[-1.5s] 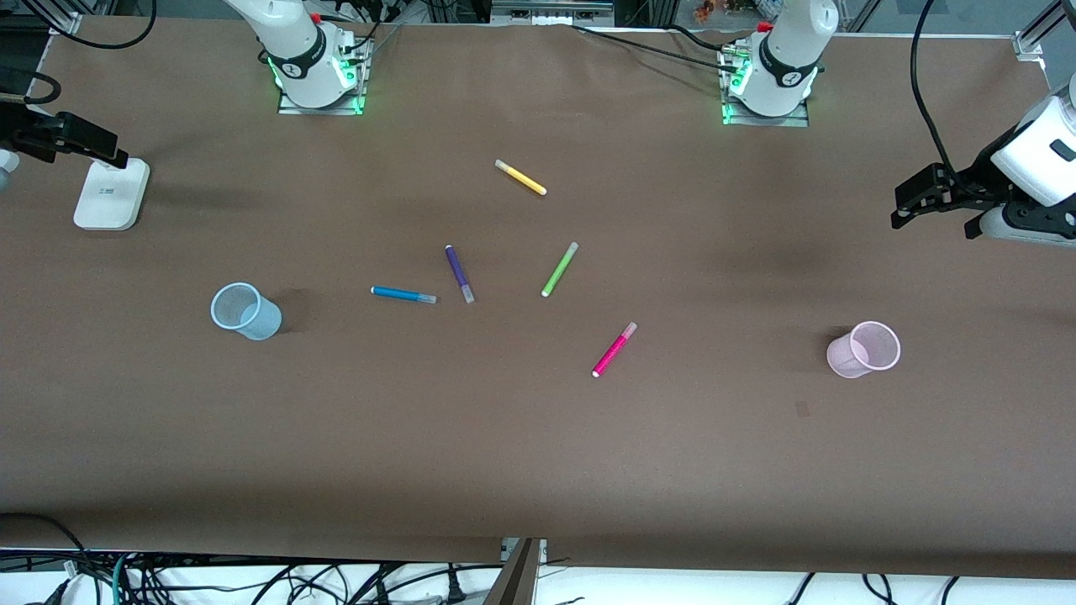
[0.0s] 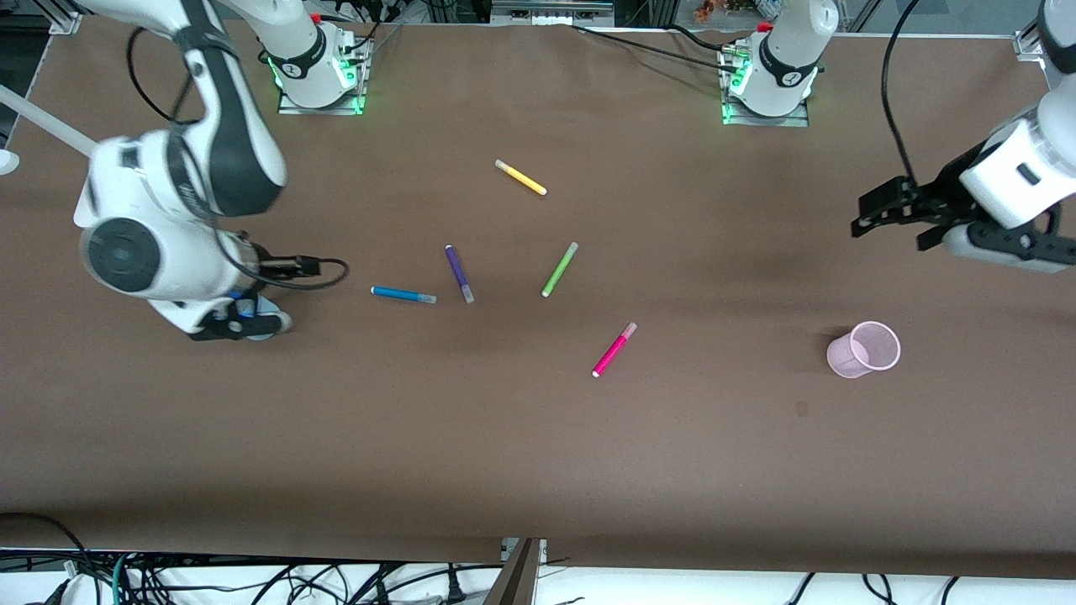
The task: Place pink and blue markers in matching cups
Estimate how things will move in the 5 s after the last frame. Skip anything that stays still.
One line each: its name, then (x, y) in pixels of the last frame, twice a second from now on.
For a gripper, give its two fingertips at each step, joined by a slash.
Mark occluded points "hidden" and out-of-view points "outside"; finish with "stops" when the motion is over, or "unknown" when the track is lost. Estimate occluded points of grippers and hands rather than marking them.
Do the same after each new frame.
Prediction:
blue marker: (403, 294) (403, 294) (403, 294) (403, 294) hidden hidden hidden hidden hidden (249, 302) (248, 304)
pink marker: (614, 350) (614, 350) (614, 350) (614, 350) (614, 350) (621, 355) (675, 347) (781, 313) hidden hidden hidden
robot's left gripper: (854, 232)/(915, 244) (698, 303)/(750, 323) (618, 326)/(662, 345) (613, 321)/(653, 340) (619, 324)/(644, 335) (623, 329)/(637, 336) (641, 333)/(648, 336) (752, 274)/(761, 279) (959, 264)/(969, 271) (963, 292)/(970, 300) (948, 308)/(955, 316)
robot's right gripper: (254, 275)/(308, 271) (326, 295)/(376, 285) (371, 314)/(407, 284) (385, 329)/(409, 291) (399, 322)/(419, 284) (409, 314)/(424, 285) (418, 308)/(422, 300) (392, 325)/(395, 317) (325, 311)/(326, 302) (277, 304)/(275, 295) (259, 298)/(257, 289)

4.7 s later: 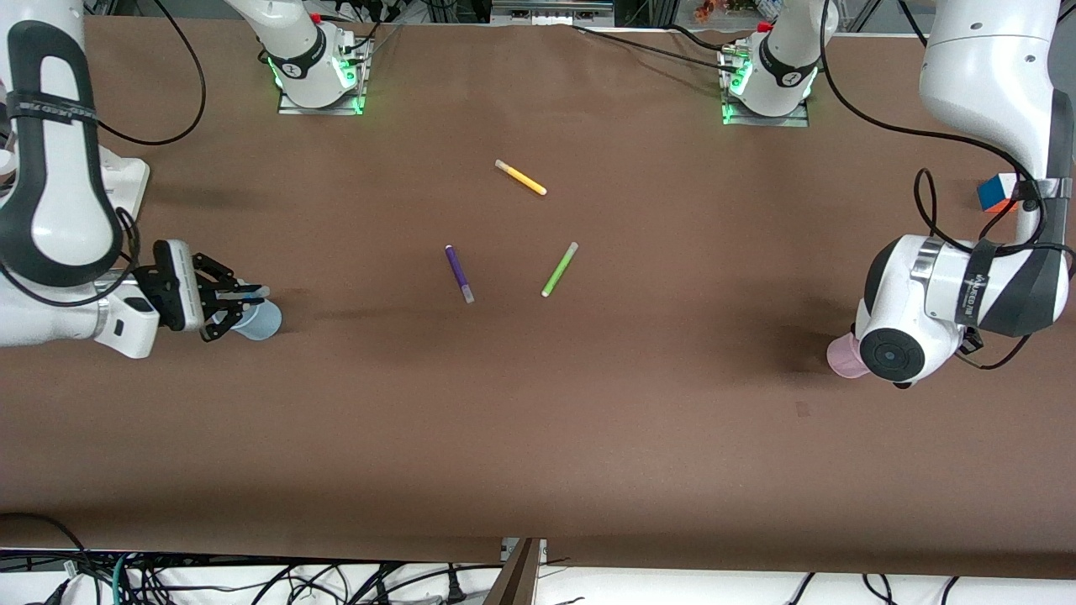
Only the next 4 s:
robot's left gripper: (954, 302)/(961, 310) (934, 310)/(942, 320) (904, 304)/(937, 343) (863, 290)/(920, 320) (849, 258)/(916, 275) (861, 226)/(931, 236) (859, 225)/(926, 234) (866, 220)/(933, 230) (866, 220)/(933, 230)
robot's right gripper: (261, 300)/(259, 290) (254, 296)/(252, 288) (246, 298)/(244, 289) (251, 309)/(245, 284) (223, 321)/(221, 270) (166, 317)/(181, 272) (134, 280)/(181, 255) (131, 213)/(193, 211) (72, 150)/(143, 150)

